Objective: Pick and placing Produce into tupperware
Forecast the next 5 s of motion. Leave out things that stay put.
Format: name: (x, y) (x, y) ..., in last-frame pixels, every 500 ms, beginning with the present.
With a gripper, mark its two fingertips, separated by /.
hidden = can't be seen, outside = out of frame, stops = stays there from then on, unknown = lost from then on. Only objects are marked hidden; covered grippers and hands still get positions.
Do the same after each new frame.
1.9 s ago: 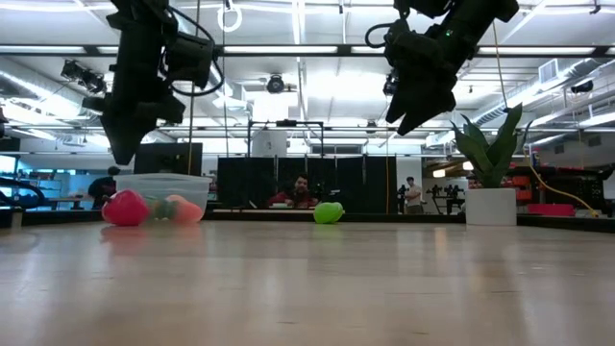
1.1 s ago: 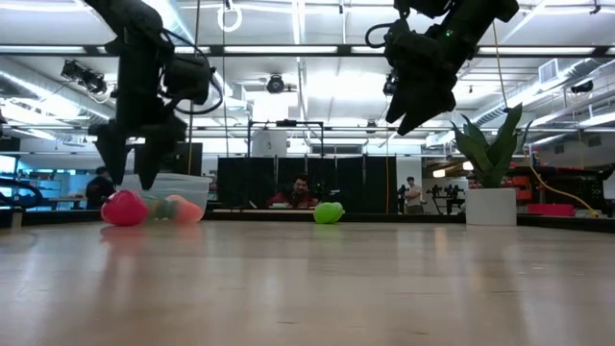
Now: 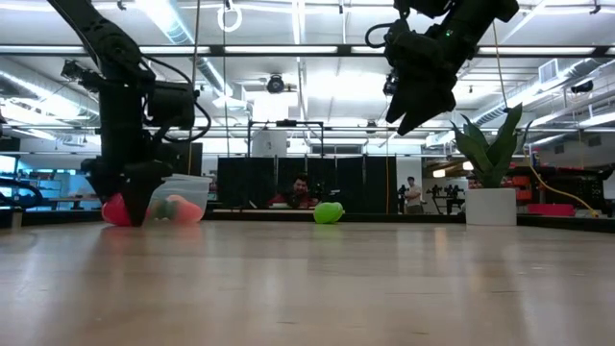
red toy apple: (125, 209) (123, 209) (117, 187) (161, 118) (161, 145) (157, 169) (157, 173) stops
robot's left gripper: (116, 218)/(137, 226) (115, 219)/(131, 225) (106, 208)/(123, 208) (158, 134)/(174, 132) (157, 152)/(174, 156) (152, 177)/(168, 183) (151, 179)/(167, 186) (153, 179)/(170, 186) (153, 179)/(170, 186) (153, 179)/(169, 186) (148, 179)/(164, 186)

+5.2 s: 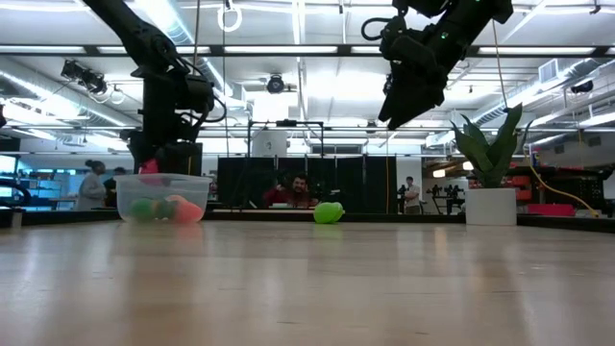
red toy apple: (156, 174) (157, 186) (158, 198) stops
light green toy fruit: (329, 212) (329, 212) (329, 212) (329, 212) (329, 212) (329, 212) (329, 212) (327, 212) (324, 211) (317, 193) (287, 128)
robot's left gripper: (148, 179)/(165, 187) (141, 172)/(162, 181) (169, 125)/(190, 128) (184, 116)/(199, 117) (184, 116)/(199, 117) (184, 116)/(200, 117) (184, 116)/(200, 117) (185, 116)/(200, 116) (185, 116)/(200, 116) (185, 116)/(200, 116) (215, 108)/(218, 96)
robot's right gripper: (381, 120)/(390, 129) (381, 120)/(390, 129) (381, 120)/(390, 129) (363, 105)/(375, 118) (349, 95)/(366, 111) (335, 128)/(353, 143) (315, 177)/(336, 184) (320, 208)/(340, 212) (320, 215)/(335, 217) (316, 198)/(328, 202) (288, 130)/(295, 139)

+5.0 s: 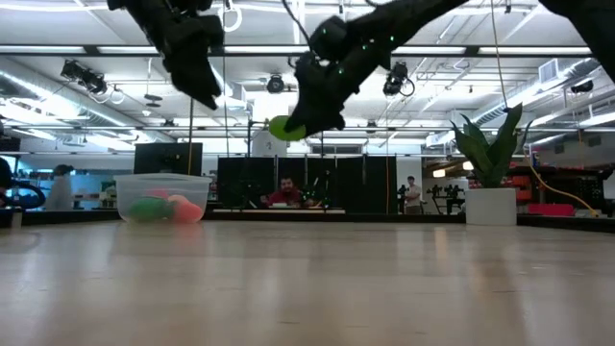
light green toy fruit: (287, 128) (270, 111) (270, 111) (270, 111) (270, 110) (270, 109) (257, 119) (213, 142) (165, 158) (157, 172) (157, 179)
robot's left gripper: (215, 108)/(218, 96) (246, 105)/(239, 100) (267, 111)/(259, 109) (268, 114)/(263, 113) (267, 114)/(263, 113) (267, 114)/(263, 113) (259, 120)/(258, 121) (206, 142)/(212, 146) (154, 154)/(162, 158) (151, 173)/(160, 179) (150, 173)/(161, 180)
robot's right gripper: (288, 130)/(295, 139) (275, 116)/(279, 120) (275, 117)/(279, 120) (274, 116)/(278, 120) (274, 116)/(279, 120) (278, 117)/(284, 120) (314, 92)/(317, 99) (337, 82)/(336, 93) stops

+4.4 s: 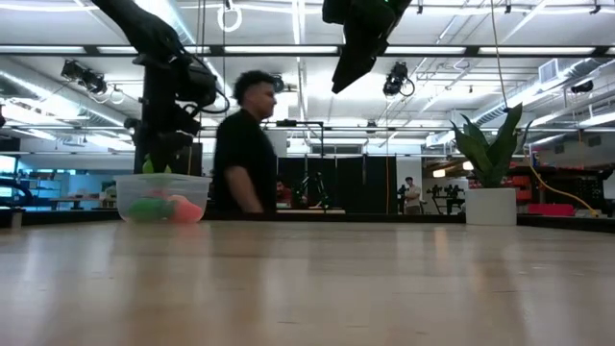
light green toy fruit: (157, 170) (157, 177) (157, 185) (158, 190) stops
robot's left gripper: (149, 171)/(157, 176) (151, 173)/(161, 180) (150, 168)/(159, 174) (169, 123)/(179, 126) (195, 100)/(202, 100) (207, 91)/(213, 91) (219, 80)/(224, 77) (233, 64)/(237, 59) (237, 58)/(242, 52) stops
robot's right gripper: (336, 82)/(335, 92) (335, 81)/(334, 92) (349, 82)/(348, 93) (435, 79)/(437, 94) (577, 5)/(595, 27) outside outside outside outside stops

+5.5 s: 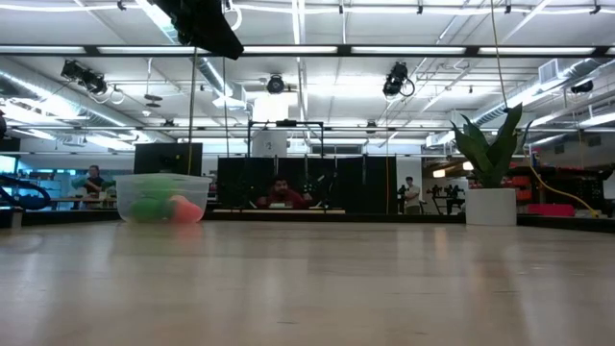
striped toy watermelon: hidden hidden hidden hidden hidden (602, 211) (587, 211) (571, 211) (555, 210) (538, 210) (531, 210)
robot's left gripper: (237, 58)/(242, 52) (237, 58)/(242, 52) (237, 58)/(242, 52) (237, 58)/(242, 52) (238, 59)/(243, 53) (250, 76)/(255, 72) (251, 73)/(256, 69) (251, 73)/(256, 69) (251, 72)/(257, 69) (264, 73)/(266, 67) (270, 77)/(273, 72)
robot's right gripper: outside outside outside outside outside outside (553, 159)/(580, 148) (516, 167)/(544, 155) (518, 171)/(546, 159) (512, 174)/(536, 164) (505, 178)/(531, 169)

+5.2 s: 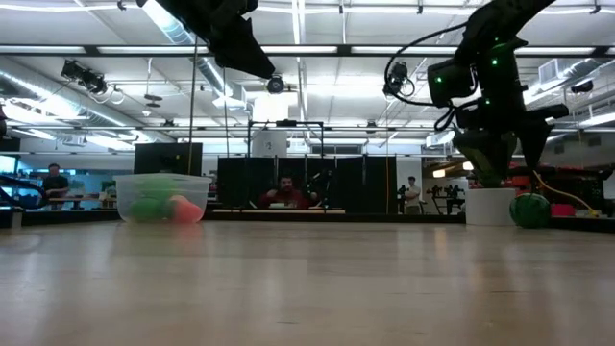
striped toy watermelon: (530, 210) (530, 210) (532, 210) (524, 210) (510, 210) stops
robot's right gripper: (506, 179)/(533, 170) (529, 199)/(557, 187) (520, 202)/(546, 194) (518, 205)/(542, 199) (493, 203)/(507, 202) (480, 194)/(500, 185) (495, 200)/(516, 190) (494, 199)/(517, 191) (492, 199)/(515, 190) (487, 198)/(511, 189) (490, 209)/(529, 194)

